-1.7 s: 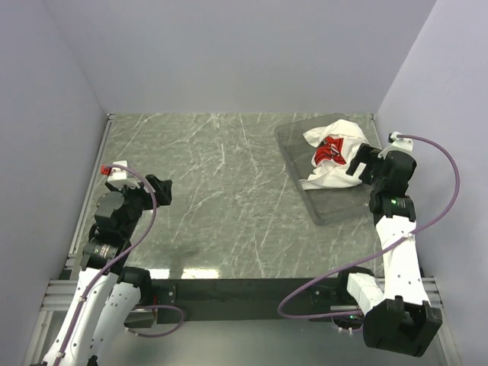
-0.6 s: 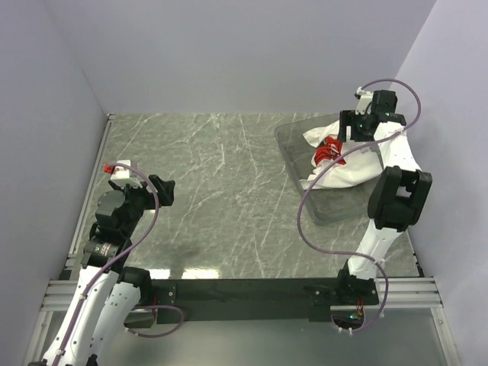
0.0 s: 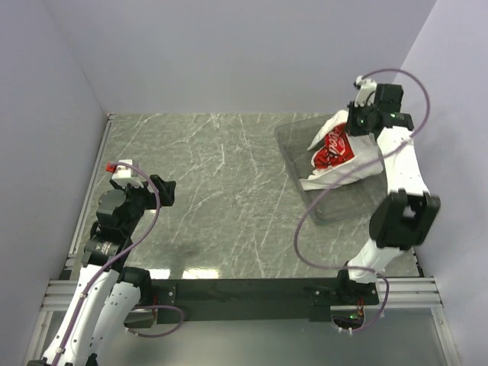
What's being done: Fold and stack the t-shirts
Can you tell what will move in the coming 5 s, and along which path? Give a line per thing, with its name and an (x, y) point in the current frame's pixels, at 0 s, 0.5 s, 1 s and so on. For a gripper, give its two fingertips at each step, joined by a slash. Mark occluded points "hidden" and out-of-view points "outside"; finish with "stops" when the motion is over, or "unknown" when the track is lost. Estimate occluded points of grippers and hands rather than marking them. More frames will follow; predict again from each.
white t-shirt with red Coca-Cola print: (342, 153) (313, 145) (286, 158) (265, 185) (249, 209) (242, 222) stops
clear plastic bin: (334, 168) (334, 168) (334, 168) (334, 168) (334, 168) (334, 168) (334, 168) (336, 165) (346, 154) (356, 146) (360, 145)
robot's left gripper: (148, 182)/(174, 181) (148, 182)/(174, 181) (139, 181)/(166, 179) (137, 181)/(164, 178) (150, 180)/(176, 181) (180, 185)/(201, 187) (182, 182)/(204, 186) (177, 184)/(199, 188) (175, 182)/(198, 187) (177, 183)/(199, 189) (191, 187)/(211, 194)
robot's right gripper: (344, 129)/(344, 129) (327, 90)/(327, 90) (305, 80)/(305, 80) (267, 130)/(267, 130) (264, 183)/(277, 166) (296, 202)/(313, 189) (290, 186)/(308, 176) (301, 188)/(310, 184) (311, 170)/(313, 169) (316, 154)/(318, 154) (306, 143)/(326, 137)

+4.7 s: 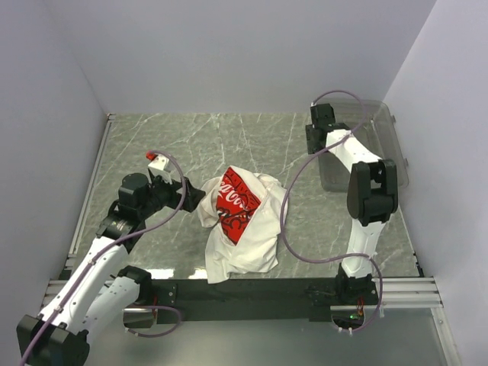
white t-shirt with red Coca-Cola print: (242, 222) (242, 222) (242, 222) (242, 218) (236, 198) (226, 187) (222, 197) (222, 198) (221, 184) (235, 174) (256, 189)
robot's left gripper: (183, 185)/(205, 192) (193, 183)/(213, 187) (205, 182)/(216, 184) (213, 171)/(213, 171) (215, 111)/(215, 111) (202, 78)/(202, 78) (214, 105)/(214, 105) (213, 111)/(213, 111) (182, 121)/(182, 121) (216, 77)/(216, 77) (251, 126)/(251, 126)
robot's right gripper: (315, 152)/(328, 150) (288, 161)/(303, 148) (273, 198)/(284, 187) (274, 192)/(286, 182) (289, 200)/(299, 185) (291, 187)/(297, 165) (247, 186)/(249, 162) (228, 178)/(231, 168) (229, 178)/(229, 178) (296, 100)/(296, 100) (303, 142)/(303, 142)

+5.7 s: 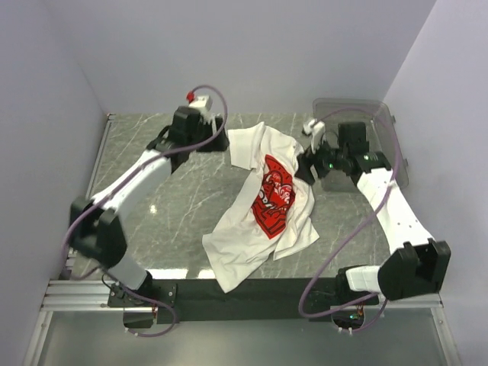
white t-shirt with red Coca-Cola print: (265, 204) (265, 204) (253, 200) (239, 196) (236, 197) (236, 197) (235, 197) (240, 201) (246, 211) (247, 219) (247, 221)
robot's left gripper: (210, 144)/(230, 144) (233, 203)/(249, 206) (230, 191)/(230, 191) (166, 144)/(187, 141) (176, 209)/(194, 201) (209, 256)/(227, 251) (217, 272)/(226, 270) (201, 257)/(201, 257) (178, 260)/(178, 260) (161, 245)/(182, 234) (160, 196)/(187, 184)
robot's right gripper: (295, 175)/(307, 162) (297, 212)/(308, 200) (297, 210)/(308, 199) (298, 211)/(308, 199) (296, 218)/(308, 207) (292, 228)/(302, 215) (286, 237)/(293, 226) (308, 223)/(308, 223) (354, 228)/(354, 228) (348, 223)/(358, 207) (265, 147)/(277, 140)

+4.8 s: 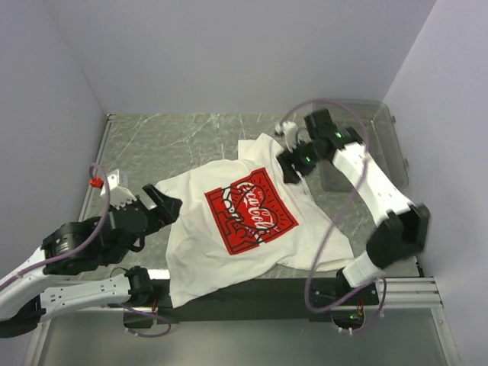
robot's left gripper: (156, 211)/(181, 201) (148, 190)/(166, 174) (159, 200)/(172, 185) (159, 200)/(172, 188) (156, 203)/(169, 190) (157, 205)/(170, 192) stops
robot's right gripper: (285, 181)/(295, 171) (255, 141)/(271, 137) (257, 141)/(269, 138) (261, 148)/(261, 148) (265, 136)/(278, 135) (267, 150)/(268, 150) (272, 148)/(272, 148) (290, 222)/(297, 218) (261, 154)/(273, 149) (257, 161)/(269, 155) (258, 161)/(268, 156)

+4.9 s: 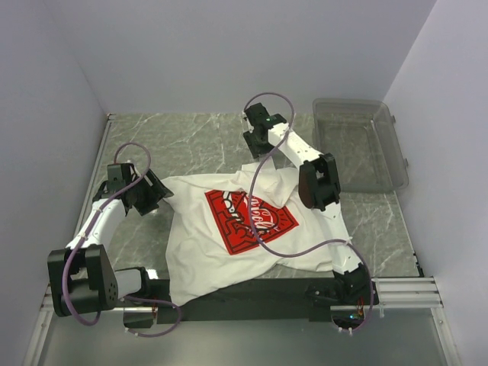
robot's left gripper: (158, 205)/(172, 193) (158, 205)/(172, 193) (158, 205)/(172, 194) (157, 198)/(168, 187) (152, 195)/(163, 186) (151, 193)/(164, 183) (171, 184)/(178, 179) (208, 167)/(214, 166) (205, 180)/(223, 180) (221, 195)/(234, 205) (227, 204)/(237, 210)
robot's right gripper: (257, 158)/(268, 154) (262, 161)/(264, 160) (267, 146)/(267, 146) (265, 142)/(265, 142) (277, 134)/(277, 134) (312, 118)/(312, 118) (309, 123)/(309, 123) (308, 125)/(308, 125) (307, 128)/(307, 128) stops

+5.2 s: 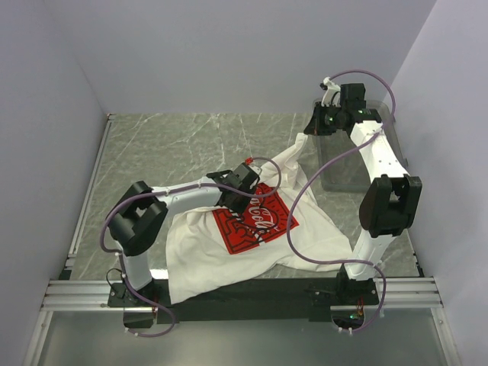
white t-shirt with red Coca-Cola print: (252, 224) (252, 224) (251, 224) (249, 221) (243, 212) (236, 183) (250, 133) (229, 165) (222, 186) (236, 189) (223, 195)
robot's left gripper: (229, 203)/(241, 209) (228, 202)/(236, 206) (231, 202)/(231, 202) (197, 168)/(197, 168) (158, 156)/(158, 156) (130, 124)/(130, 124) (37, 77)/(37, 77) outside (44, 77)/(44, 77) (122, 123)/(122, 123) (139, 121)/(139, 121)
robot's right gripper: (304, 132)/(304, 132) (304, 132)/(304, 132) (304, 133)/(304, 133) (290, 129)/(290, 129) (281, 106)/(281, 106) (303, 73)/(303, 73) (422, 24)/(422, 24) (430, 16)/(430, 16) outside (293, 51)/(293, 51) (281, 88)/(281, 88)

